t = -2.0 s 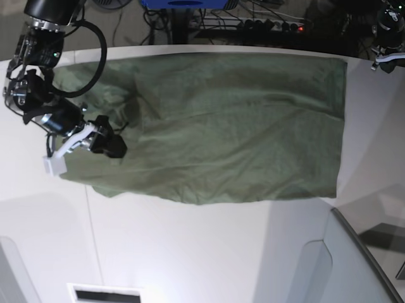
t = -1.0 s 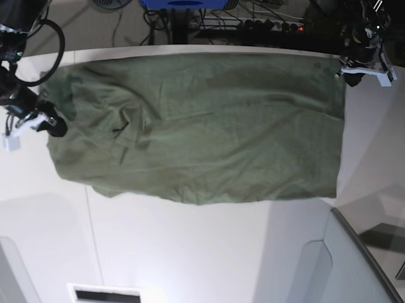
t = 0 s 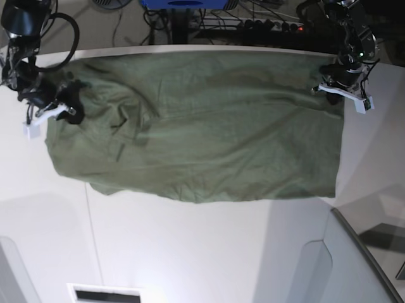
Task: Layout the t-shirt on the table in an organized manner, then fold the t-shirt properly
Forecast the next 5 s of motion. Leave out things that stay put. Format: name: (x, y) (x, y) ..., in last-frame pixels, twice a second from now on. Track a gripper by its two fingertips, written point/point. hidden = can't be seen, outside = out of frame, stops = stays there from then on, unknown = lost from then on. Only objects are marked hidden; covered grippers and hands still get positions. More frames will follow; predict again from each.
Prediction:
robot's left gripper: (334, 101)/(334, 101) (337, 103)/(337, 103) (343, 151)/(343, 151) (359, 131)/(359, 131) (359, 130)/(359, 130) (359, 130)/(359, 130) (356, 125)/(356, 125) stops
robot's right gripper: (81, 120)/(81, 120) (79, 116)/(79, 116) (67, 205)/(54, 203) (79, 180)/(51, 178) (66, 180)/(62, 180) (64, 179)/(60, 178) (72, 183)/(49, 179) (74, 176)/(52, 172) (79, 174)/(59, 170) (67, 175)/(66, 175) (74, 149)/(73, 149)

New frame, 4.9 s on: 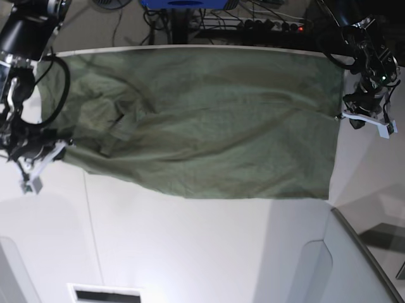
robot's right gripper: (67, 158)/(65, 158) (99, 115)/(83, 113) (84, 173)/(63, 166) (92, 158)/(83, 155) (80, 180)/(79, 180) (94, 209)/(93, 209) (112, 168)/(111, 168) (84, 196)/(65, 198) (89, 181)/(71, 182) (85, 188)/(73, 188) (80, 192)/(79, 192)

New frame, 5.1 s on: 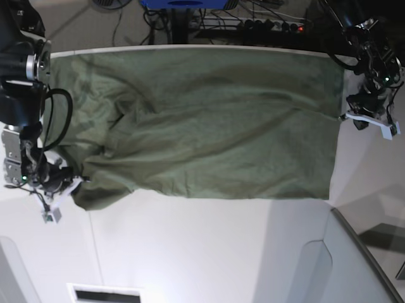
green t-shirt: (192, 123) (191, 123) (191, 123) (190, 123) (187, 121) (184, 117) (184, 117) (184, 117) (184, 117) (186, 124) (190, 133)
robot's left gripper: (360, 127)/(360, 127) (362, 163)/(344, 173) (337, 164)/(318, 172) (329, 162)/(328, 163) (326, 144)/(325, 144) (347, 121)/(333, 123) (365, 138)/(338, 151) (345, 142)/(325, 152) (336, 147)/(325, 153) (320, 155)/(319, 155) (336, 189)/(336, 189)
robot's right gripper: (80, 193)/(78, 193) (85, 201)/(83, 201) (83, 198)/(81, 198) (84, 198)/(82, 198) (83, 197)/(81, 198) (83, 197)/(82, 197) (83, 197)/(82, 197) (83, 197)/(82, 197) (83, 197)/(82, 197) (83, 198)/(82, 198) (71, 222)/(70, 222)

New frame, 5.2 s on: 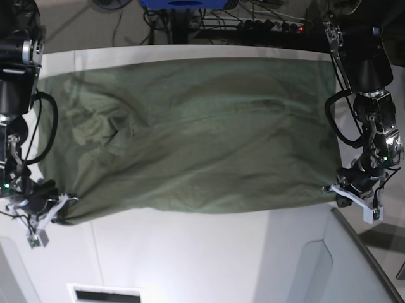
green t-shirt: (191, 136) (189, 132) (187, 127) (185, 122) (184, 122) (183, 122) (182, 121) (182, 121) (182, 121) (182, 126) (181, 136)
robot's left gripper: (343, 202)/(342, 202) (345, 199)/(344, 199) (347, 181)/(346, 181) (337, 148)/(336, 148) (333, 138)/(332, 138) (334, 138)/(333, 138) (334, 138)/(333, 138) (334, 138)/(333, 138) (334, 138)/(333, 138) (341, 166)/(340, 166) (348, 185)/(347, 185)
robot's right gripper: (66, 222)/(65, 222) (68, 212)/(66, 212) (70, 198)/(69, 198) (74, 178)/(72, 179) (75, 163)/(58, 163) (75, 197)/(55, 191) (76, 195)/(60, 189) (87, 191)/(76, 188) (82, 190)/(81, 190) (71, 216)/(70, 216) (82, 242)/(82, 242)

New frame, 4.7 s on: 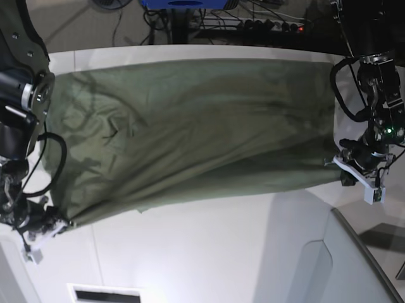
green t-shirt: (184, 134) (180, 136) (178, 130) (176, 130) (180, 135) (177, 130) (174, 121) (176, 116) (177, 114) stops
robot's left gripper: (346, 182)/(345, 182) (347, 180)/(346, 180) (348, 160)/(347, 160) (347, 159)/(346, 159) (350, 178)/(349, 178) (345, 169)/(344, 169) (337, 140)/(336, 140) (341, 141)/(340, 141) (341, 145)/(340, 145) (339, 137)/(338, 137) (340, 137)/(339, 137)
robot's right gripper: (66, 231)/(66, 230) (94, 244)/(93, 244) (99, 214)/(99, 214) (79, 221)/(79, 221) (77, 232)/(77, 232) (76, 210)/(76, 210) (73, 190)/(73, 190) (65, 175)/(64, 175) (64, 156)/(63, 156) (67, 141)/(67, 141) (63, 134)/(62, 134)

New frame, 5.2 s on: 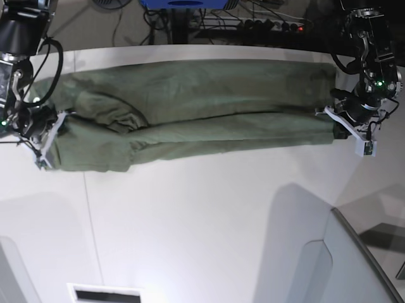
green t-shirt: (177, 111) (177, 111) (177, 111) (177, 111) (177, 111) (177, 111) (177, 111) (181, 112) (201, 114) (213, 116) (192, 116)
robot's left gripper: (339, 136)/(338, 136) (326, 125)/(325, 125) (327, 123)/(326, 123) (364, 125)/(347, 132) (366, 118)/(349, 126) (353, 118)/(337, 123) (342, 104)/(321, 113) (334, 109)/(317, 119) (334, 115)/(333, 115) (344, 126)/(343, 127) (271, 137)/(269, 137)
robot's right gripper: (67, 130)/(66, 130) (67, 128)/(67, 128) (70, 129)/(43, 134) (83, 174)/(62, 178) (97, 150)/(95, 150) (92, 151)/(91, 152) (93, 138)/(92, 139) stops

